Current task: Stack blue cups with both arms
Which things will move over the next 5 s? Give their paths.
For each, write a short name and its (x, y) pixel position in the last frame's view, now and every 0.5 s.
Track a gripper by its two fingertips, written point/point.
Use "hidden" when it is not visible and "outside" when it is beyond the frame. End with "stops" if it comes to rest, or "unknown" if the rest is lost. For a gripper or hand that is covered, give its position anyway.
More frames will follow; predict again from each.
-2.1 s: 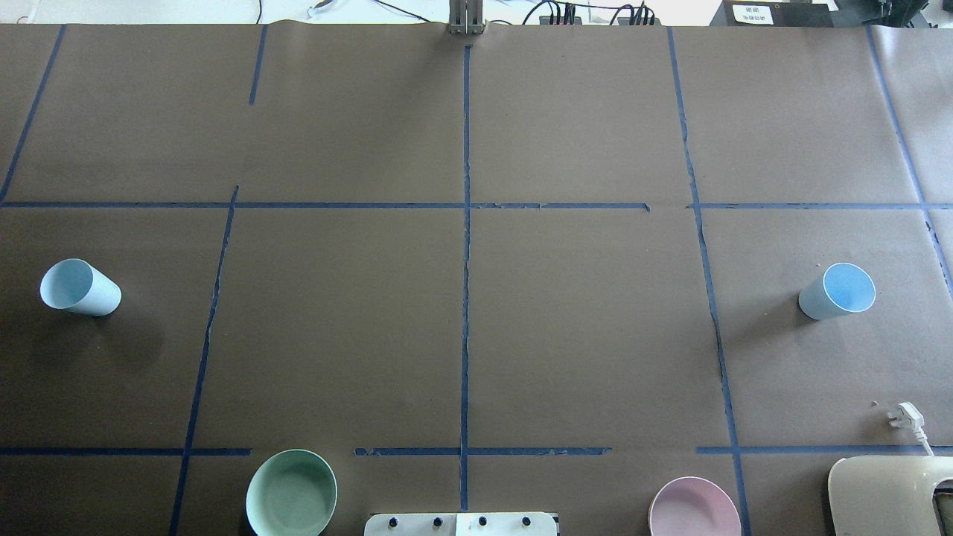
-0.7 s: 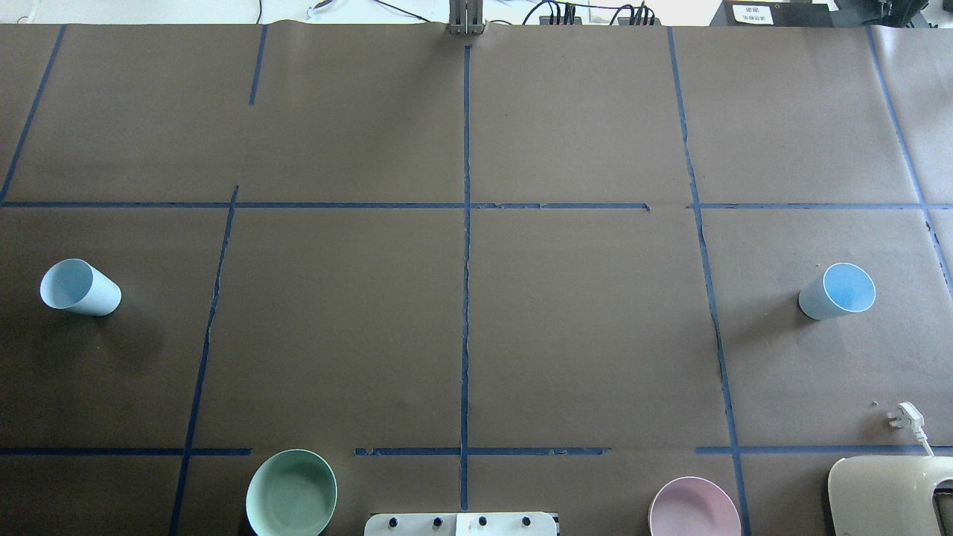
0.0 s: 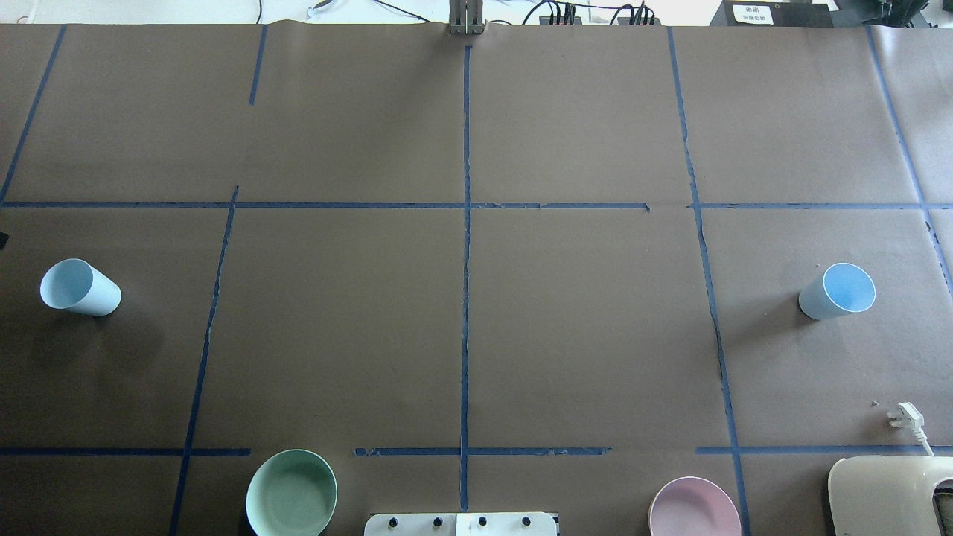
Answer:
pale blue cup: (80, 287) (80, 287) (80, 287) (80, 287) (107, 281) (218, 249) (320, 263) (422, 277) (472, 284) stops
robot's left gripper: outside outside/(47, 267) (7, 283)/(62, 292) (33, 289)/(69, 292) (73, 279)/(76, 279) (197, 251)/(199, 251) (379, 270)/(381, 270) (445, 286)/(447, 286) (441, 288)/(463, 288) (382, 261)/(442, 263) (163, 227)/(222, 247)

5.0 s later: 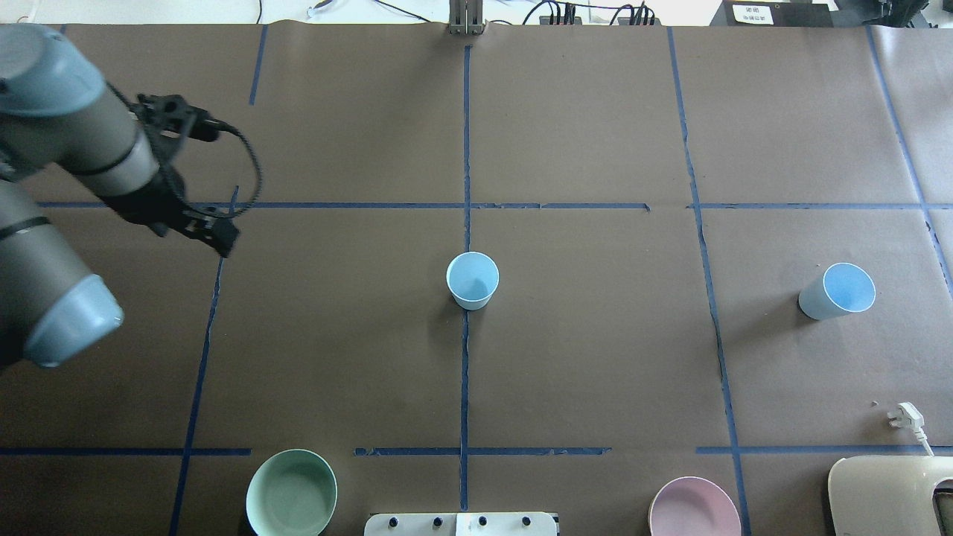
blue cup: (837, 292) (837, 292) (837, 292) (837, 292) (837, 292) (835, 290) (834, 288) (830, 284) (797, 262) (626, 248) (493, 242)
robot's left gripper: (167, 227)/(226, 247) outside outside outside stops
robot's right gripper: outside outside outside (898, 257)/outside (847, 275)/(903, 272) (848, 286)/(903, 284) (834, 291)/(872, 289) (842, 286)/(844, 286) (806, 264)/(808, 264) (642, 239)/(644, 239) (505, 252)/(507, 253)

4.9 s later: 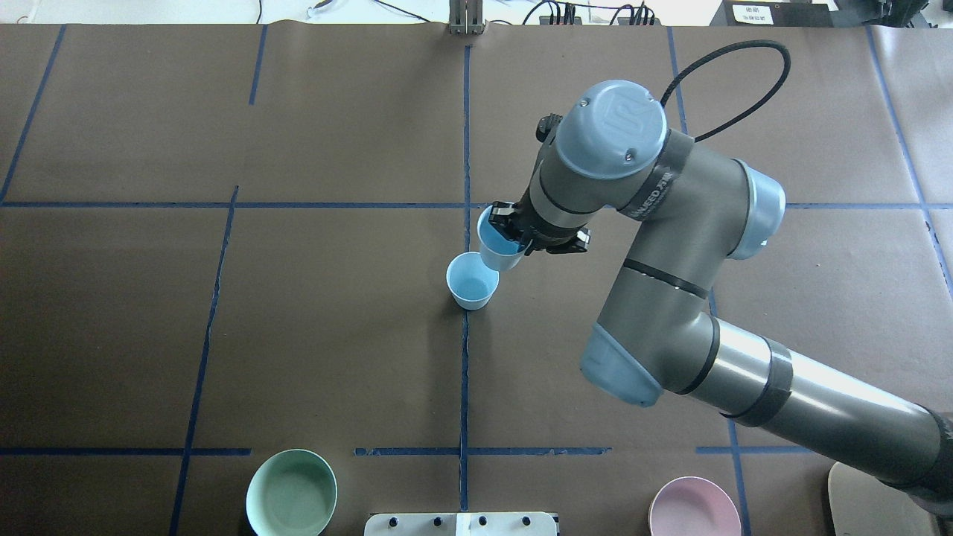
blue cup: (500, 238) (476, 250) (471, 280) stops
robot's right gripper: (527, 247)/(530, 247) (491, 260)/(493, 261) (485, 265)/(501, 270) (470, 259)/(523, 275) (549, 227)/(608, 236) (786, 215)/(841, 206) outside outside outside outside outside

